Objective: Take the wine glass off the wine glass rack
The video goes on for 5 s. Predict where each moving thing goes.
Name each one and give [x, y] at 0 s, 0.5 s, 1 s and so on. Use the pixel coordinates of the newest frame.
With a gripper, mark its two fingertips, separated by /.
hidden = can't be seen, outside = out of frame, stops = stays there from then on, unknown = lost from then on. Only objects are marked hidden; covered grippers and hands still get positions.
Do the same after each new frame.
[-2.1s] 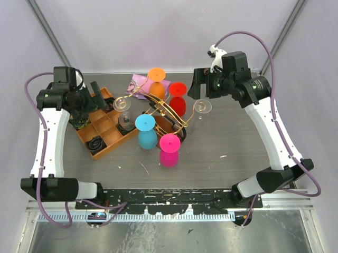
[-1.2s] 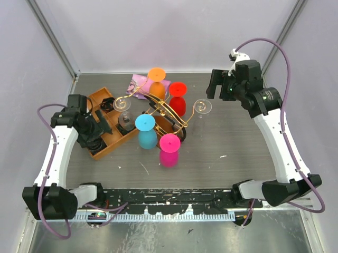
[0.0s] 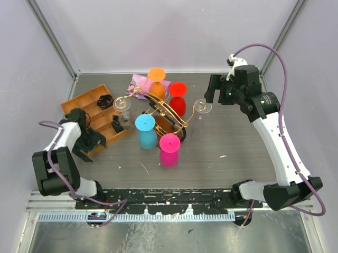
orange wooden compartment tray: [97, 120] [90, 117] [90, 117] [85, 119] [74, 122] stops
robot's left gripper: [92, 161]/[103, 147] [69, 160]/[76, 143] [91, 136]/[102, 123] [87, 142]/[100, 130] [73, 143]/[84, 129] [100, 88]/[113, 76] [125, 85]/[136, 75] [143, 93]/[152, 83] [121, 94]/[131, 84] [115, 87]/[124, 76] [100, 73]/[108, 60]
robot's right gripper: [206, 96]/[226, 96] [205, 96]/[225, 96] [204, 97]/[224, 97] [205, 96]/[225, 96] [204, 96]/[223, 96] [203, 94]/[223, 94] [201, 94]/[220, 95] [200, 95]/[219, 96] [197, 95]/[215, 95] [198, 96]/[216, 97] [205, 106]/[218, 110]

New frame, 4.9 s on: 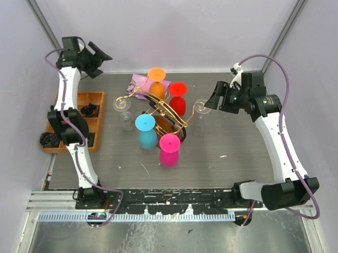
clear champagne flute: [200, 120] [201, 120] [202, 117] [202, 114] [200, 119] [217, 117] [228, 101] [205, 74] [163, 75] [157, 77] [147, 85]
robot's left gripper: [102, 72]/[110, 59] [98, 84]/[105, 70] [98, 87]/[106, 73] [98, 91]/[106, 77] [98, 92]/[106, 78] [102, 94]/[112, 80] [122, 73]/[135, 62] [131, 75]/[146, 66] [134, 68]/[150, 63] [137, 59]/[152, 57] [143, 61]/[157, 60]
robot's right gripper: [205, 105]/[219, 108] [204, 107]/[206, 108] [204, 105]/[204, 106] [203, 100]/[204, 100] [199, 107]/[200, 107] [212, 113]/[213, 113] [220, 102]/[221, 102] [186, 93]/[187, 91] [155, 108]/[155, 107] [150, 110]/[150, 109] [142, 117]/[143, 116]

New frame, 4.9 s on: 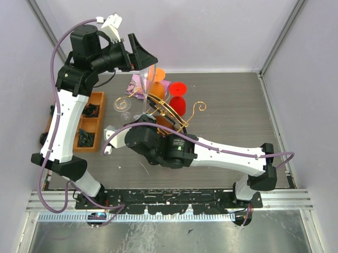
clear champagne flute: [147, 85] [146, 84] [145, 84] [139, 83] [113, 79] [100, 73] [105, 69] [111, 73] [111, 83] [108, 90] [105, 95]
robot's left gripper: [143, 61]/[157, 59] [140, 63]/[154, 64] [143, 66]/[153, 67] [140, 65]/[150, 66] [97, 56]/[109, 54] [84, 53]/[96, 49] [91, 49]/[103, 45] [101, 56]/[111, 53] [101, 65]/[111, 62] [98, 75]/[108, 71] [94, 81]/[104, 77]
robot's right gripper: [143, 117]/[143, 115] [143, 117]/[143, 116] [142, 119]/[142, 118] [143, 127]/[144, 107] [162, 120]/[172, 97] [171, 118]/[186, 97] [191, 104]/[211, 86] [195, 91]/[215, 76] [195, 89]/[216, 77] [194, 89]/[214, 77] [193, 90]/[213, 78]

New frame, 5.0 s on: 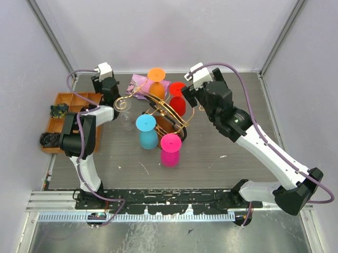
robot's left gripper: [94, 81]/[104, 77] [93, 84]/[105, 79] [95, 86]/[111, 81] [92, 88]/[109, 82] [89, 90]/[106, 84] [86, 95]/[102, 89] [85, 92]/[102, 86] [91, 81]/[107, 75] [92, 78]/[108, 72] [91, 83]/[107, 77] [90, 84]/[106, 78]
robot's right gripper: [193, 90]/[213, 78] [192, 90]/[213, 78] [192, 90]/[213, 78] [192, 91]/[212, 79] [191, 91]/[212, 80] [191, 93]/[211, 81] [191, 94]/[211, 82] [191, 94]/[211, 83] [191, 95]/[211, 83] [190, 96]/[210, 83] [169, 102]/[183, 87]

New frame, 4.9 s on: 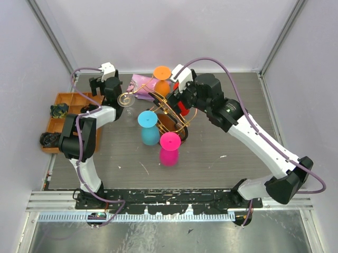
gold wire wine glass rack: [167, 113] [167, 113] [171, 113] [175, 113] stops
red wine glass: [182, 99] [182, 99] [187, 98] [191, 97] [191, 96] [191, 96] [191, 96] [194, 93] [194, 91] [193, 88] [191, 94]
orange wine glass: [163, 82] [163, 82] [167, 82] [170, 81] stops
robot's left gripper: [90, 84]/[106, 78] [90, 84]/[106, 77] [89, 82]/[106, 75] [90, 80]/[107, 74] [86, 79]/[103, 72] [95, 94]/[115, 86] [95, 114]/[115, 106] [97, 120]/[117, 112] [97, 121]/[117, 113] [100, 124]/[119, 116] [100, 124]/[119, 116]
robot's right gripper: [170, 101]/[184, 86] [164, 112]/[174, 100] [173, 110]/[176, 107] [179, 109]/[183, 106] [178, 109]/[189, 99] [179, 94]/[193, 86] [203, 82]/[212, 86] [196, 87]/[198, 89] [199, 85]/[199, 85] [196, 80]/[196, 80] [194, 87]/[194, 87]

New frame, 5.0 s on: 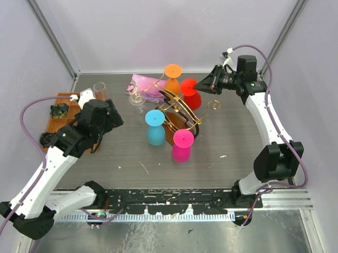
red wine glass: [191, 94] [224, 94] [253, 88] [268, 86] [266, 99] [265, 106] [262, 106] stops
robot's left gripper: [100, 124]/[119, 116] [101, 124]/[120, 116] [102, 124]/[121, 116] [102, 124]/[121, 116] [101, 124]/[120, 116] [96, 127]/[114, 118] [95, 127]/[114, 118] [93, 124]/[111, 114] stops
robot's right gripper: [195, 87]/[195, 88] [219, 88]/[219, 88] [242, 84]/[243, 84] [249, 87]/[249, 87] [252, 109]/[252, 109] [249, 120]/[253, 117] [237, 117]/[250, 113] [211, 100]/[224, 101] [198, 65]/[205, 69] [177, 65]/[181, 69] [178, 69]/[178, 69]

